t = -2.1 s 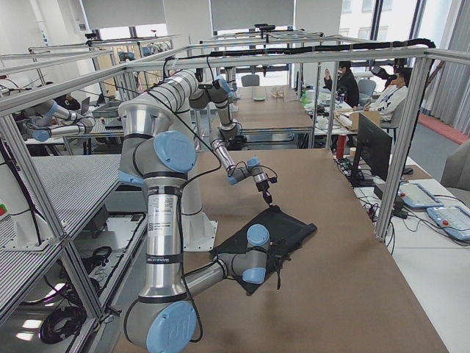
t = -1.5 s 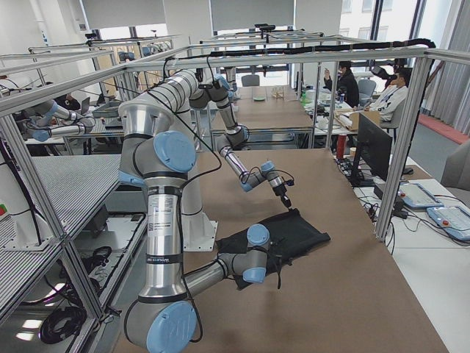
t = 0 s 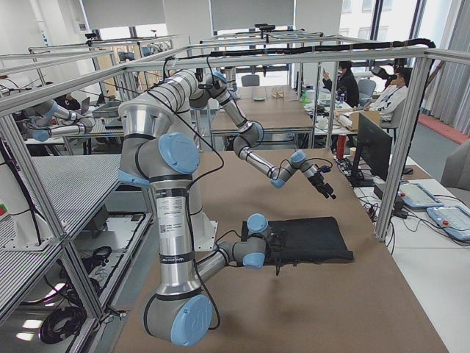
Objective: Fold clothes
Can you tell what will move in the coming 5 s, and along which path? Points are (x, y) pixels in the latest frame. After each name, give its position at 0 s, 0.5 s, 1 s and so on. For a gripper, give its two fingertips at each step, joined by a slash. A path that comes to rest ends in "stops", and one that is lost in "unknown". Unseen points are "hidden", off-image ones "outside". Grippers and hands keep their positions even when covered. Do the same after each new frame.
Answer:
left gripper: (328, 198)/(335, 198) (326, 197)/(333, 197) (324, 195)/(331, 196) (324, 194)/(331, 194) (322, 192)/(329, 192) (309, 192)/(315, 191) (280, 198)/(285, 197) (260, 204)/(265, 202) (239, 210)/(244, 208) stops
right gripper: (278, 266)/(281, 261) (268, 267)/(270, 262) (261, 266)/(263, 262) (261, 265)/(262, 261) (261, 262)/(262, 260) (260, 256)/(262, 254) (261, 254)/(263, 252) stops

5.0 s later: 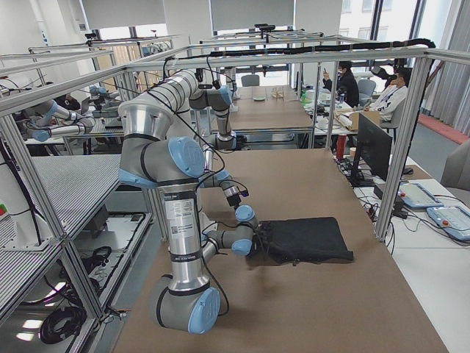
black garment: (295, 240) (295, 240) (295, 241) (295, 242) (294, 244) (292, 246) (297, 246) (302, 246) (307, 246) stops
left gripper: (238, 213)/(243, 212) (241, 212)/(243, 211) (243, 210)/(245, 209) (245, 208)/(247, 207) (249, 207)/(251, 206) (253, 206)/(255, 205) (269, 206)/(272, 205) (286, 205)/(289, 204) (303, 205)/(305, 204) (307, 205)/(311, 204) (310, 206)/(316, 204)
right gripper: (263, 253)/(264, 251) (263, 253)/(264, 251) (260, 252)/(261, 250) (257, 251)/(258, 249) (255, 250)/(257, 247) (255, 248)/(256, 246) (266, 246)/(268, 243) (278, 244)/(280, 241) (290, 241)/(291, 239) (299, 243)/(301, 240) (307, 245)/(310, 242)

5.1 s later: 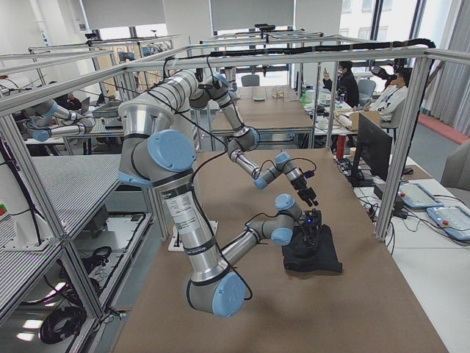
left gripper: (311, 206)/(317, 204) (310, 197)/(317, 195) (310, 189)/(317, 186) (310, 184)/(317, 181) stops
right gripper: (309, 246)/(312, 242) (299, 249)/(302, 245) (288, 252)/(291, 248) (293, 255)/(296, 251) (321, 258)/(325, 255) (343, 261)/(348, 258) (346, 265)/(349, 262) (348, 269)/(351, 266) (347, 268)/(350, 265) (345, 266)/(349, 263) (344, 264)/(348, 262)

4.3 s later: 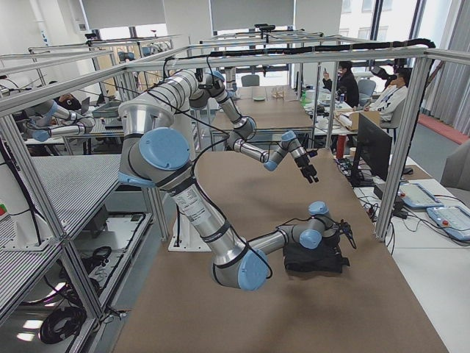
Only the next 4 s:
left gripper: (311, 183)/(317, 181) (312, 183)/(318, 181) (312, 184)/(318, 182) (312, 184)/(319, 182) (313, 183)/(319, 182) (313, 183)/(319, 182) (315, 183)/(321, 181) (316, 180)/(323, 179) (318, 174)/(325, 174)
right gripper: (346, 266)/(349, 264) (345, 265)/(348, 262) (343, 263)/(348, 261) (344, 265)/(348, 263) (345, 269)/(348, 266) (346, 273)/(349, 270) (353, 287)/(357, 284) (366, 307)/(371, 303) (385, 331)/(393, 328)

